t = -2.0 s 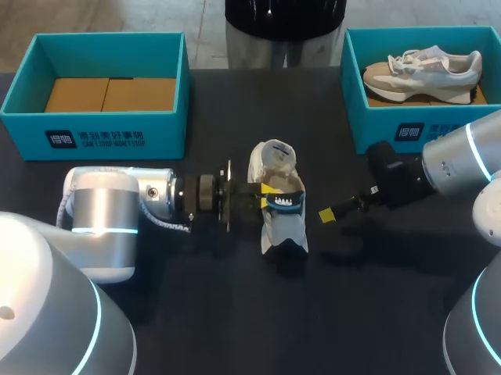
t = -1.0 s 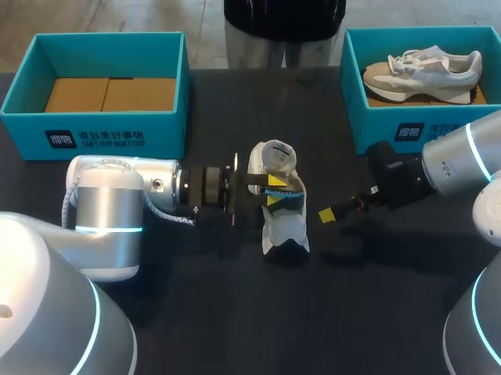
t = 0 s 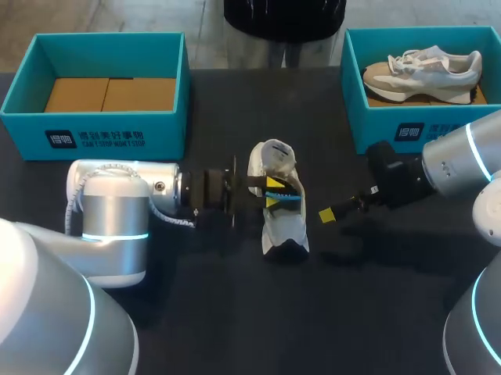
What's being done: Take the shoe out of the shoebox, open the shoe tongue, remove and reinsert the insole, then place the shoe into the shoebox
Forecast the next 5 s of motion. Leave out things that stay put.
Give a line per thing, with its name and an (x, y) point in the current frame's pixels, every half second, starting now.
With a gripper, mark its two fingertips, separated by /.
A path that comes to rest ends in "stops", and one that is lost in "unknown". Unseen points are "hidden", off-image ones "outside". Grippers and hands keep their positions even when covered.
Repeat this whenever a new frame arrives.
robot's left gripper: (283, 189)/(283, 196) (282, 188)/(281, 198) (282, 194)/(282, 196) (285, 195)/(285, 197) (287, 188)/(287, 196) (290, 189)/(288, 200) (287, 197)/(286, 199) (287, 192)/(285, 202) (289, 191)/(287, 208) (287, 202)/(287, 204) (286, 198)/(286, 200)

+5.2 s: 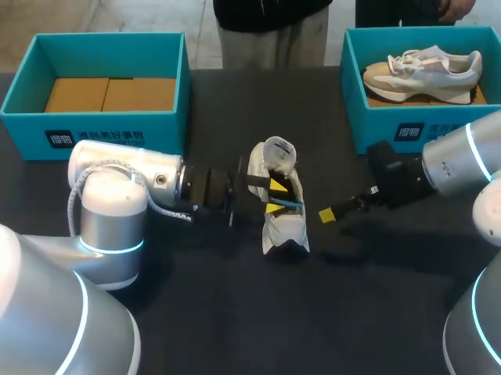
robot's left gripper: (286, 193)/(284, 204) (285, 195)/(283, 207) (286, 207)/(285, 208) (290, 183)/(285, 212) (286, 173)/(281, 199) (277, 187)/(277, 187) (274, 178)/(273, 178) (274, 179)/(274, 180) (271, 177)/(271, 177) (276, 178)/(276, 178) (279, 187)/(279, 187)
robot's right gripper: (322, 218)/(341, 209) (322, 218)/(341, 209) (322, 218)/(341, 209) (322, 218)/(341, 209) (322, 218)/(341, 209) (322, 218)/(341, 209) (322, 218)/(341, 209) (323, 218)/(341, 209) (343, 215)/(365, 204) (371, 207)/(395, 193) (386, 206)/(409, 190)

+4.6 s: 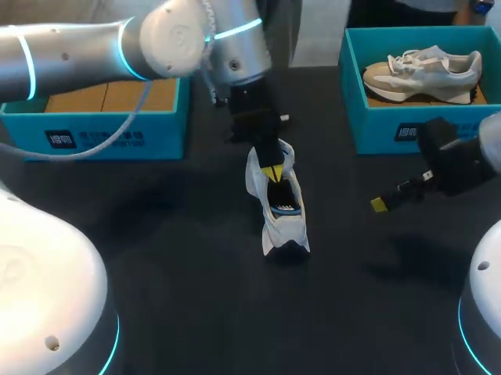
robot's left gripper: (277, 179)/(277, 179) (278, 190)/(278, 190) (283, 209)/(283, 209) (286, 213)/(285, 213) (286, 227)/(286, 227) (291, 215)/(290, 215) (287, 216)/(287, 216) (283, 186)/(283, 186) (289, 188)/(264, 190) (298, 182)/(259, 187) (298, 159)/(258, 164)
robot's right gripper: (376, 207)/(400, 193) (387, 205)/(410, 190) stops

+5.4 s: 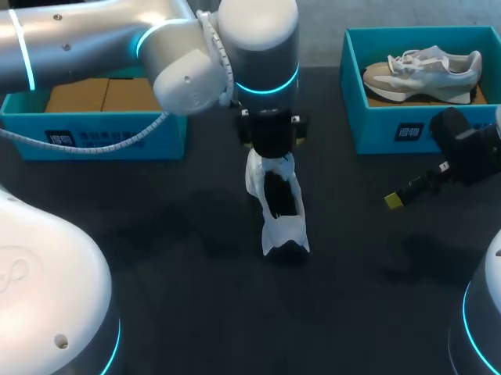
robot's left gripper: (294, 138)/(253, 143) (287, 143)/(274, 143) (276, 161)/(276, 161) (269, 150)/(265, 150) (276, 173)/(271, 173) (281, 169)/(272, 170) (281, 163)/(271, 164) (284, 185)/(274, 185) (280, 163)/(269, 167) (294, 159)/(255, 171) (295, 159)/(254, 172)

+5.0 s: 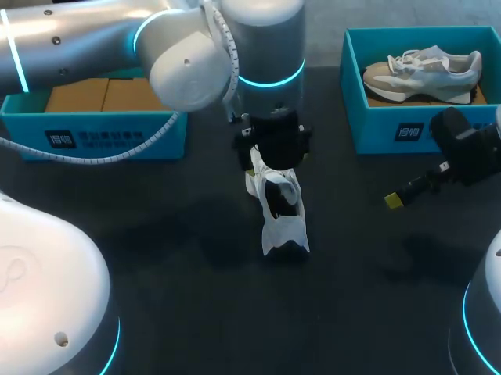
robot's left gripper: (295, 159)/(254, 172) (293, 156)/(259, 178) (284, 148)/(265, 182) (268, 154)/(270, 190) (273, 160)/(283, 194) (270, 177)/(279, 210) (281, 191)/(290, 224) (277, 206)/(284, 242) (283, 219)/(288, 255) (282, 231)/(286, 266) (281, 246)/(283, 257)

